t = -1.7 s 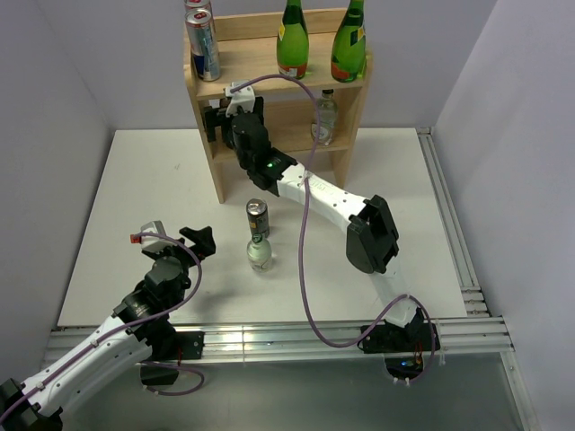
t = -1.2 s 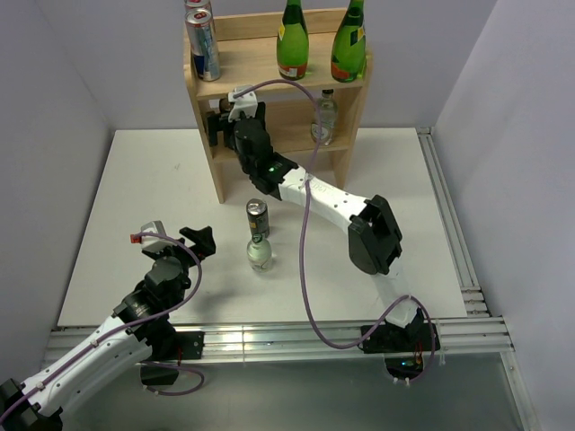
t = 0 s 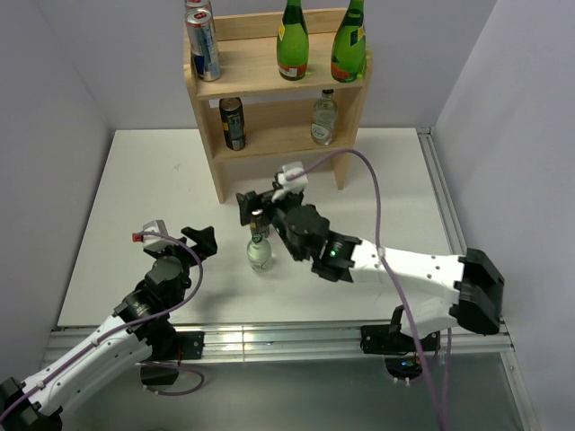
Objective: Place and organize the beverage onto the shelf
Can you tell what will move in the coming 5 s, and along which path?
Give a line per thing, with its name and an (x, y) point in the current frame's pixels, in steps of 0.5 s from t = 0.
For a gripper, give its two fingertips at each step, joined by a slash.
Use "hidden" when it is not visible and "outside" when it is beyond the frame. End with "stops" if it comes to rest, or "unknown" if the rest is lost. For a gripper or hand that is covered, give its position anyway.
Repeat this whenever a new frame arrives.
clear glass bottle: (260, 253) (260, 253) (258, 253) (254, 252) (256, 250) (277, 228) (292, 166) (286, 129) hidden hidden hidden
robot's right gripper: (238, 193)/(272, 183) (248, 276)/(276, 261) (246, 276)/(274, 264) (234, 260)/(261, 249) (235, 252)/(256, 244) (261, 248)/(284, 239) (277, 173)/(302, 169) (269, 134)/(294, 130) (275, 130)/(300, 127) (279, 127)/(304, 125) (287, 123)/(311, 123)

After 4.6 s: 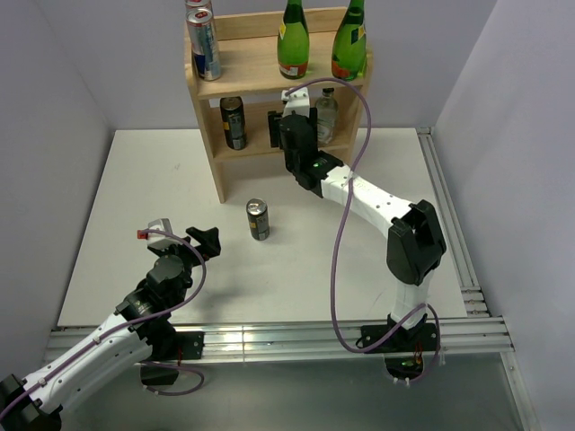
robot's left gripper: (189, 237)/(215, 228) (189, 237)/(215, 228) (189, 237)/(215, 228) (189, 237)/(215, 228) (189, 237)/(215, 228) (189, 237)/(215, 228) (206, 233)/(233, 229) (235, 235)/(263, 237) (253, 214)/(279, 215) (253, 205)/(271, 205) (260, 156)/(281, 155)
robot's right gripper: (280, 126)/(305, 124) (289, 124)/(313, 124) (287, 120)/(318, 123) (287, 119)/(318, 122) (286, 127)/(316, 129) (284, 140)/(315, 141) (284, 186)/(317, 186) (309, 230)/(339, 231) (321, 235)/(350, 237) (326, 236)/(353, 238) (327, 237)/(353, 239)

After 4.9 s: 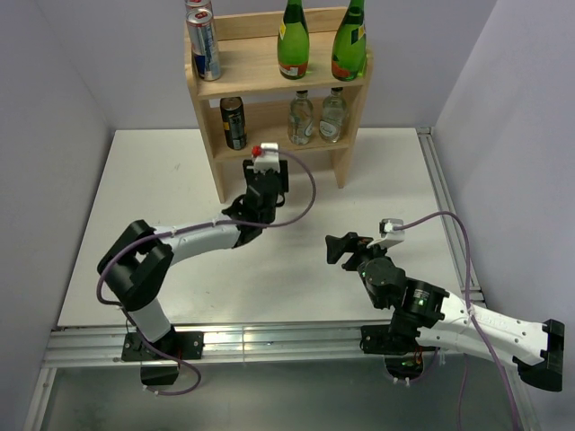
robot's left gripper: (259, 167)/(279, 167) (252, 119)/(273, 118) (257, 118)/(278, 117) (258, 113)/(279, 112) (249, 113)/(279, 110) (245, 117)/(275, 113) (246, 122)/(276, 119) (248, 132)/(277, 130) (250, 141)/(278, 139) (244, 149)/(273, 147) (240, 182)/(267, 181)
robot's right gripper: (327, 237)/(353, 239) (329, 236)/(355, 239) (329, 237)/(355, 240) (329, 239)/(355, 242) (330, 239)/(355, 242) (330, 239)/(355, 242) (331, 239)/(356, 242) (332, 241)/(357, 244) (335, 242)/(358, 245) stops

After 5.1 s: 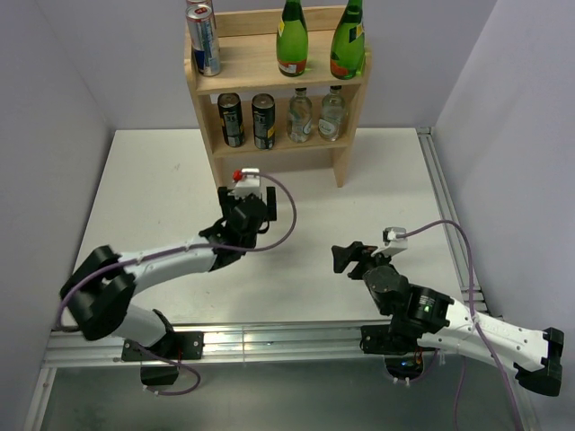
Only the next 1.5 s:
robot's left gripper: (237, 197)/(267, 197) (205, 200)/(241, 197) (172, 192)/(207, 187) unknown
robot's right gripper: (333, 247)/(358, 248) (348, 202)/(380, 201) (373, 190)/(407, 191) unknown

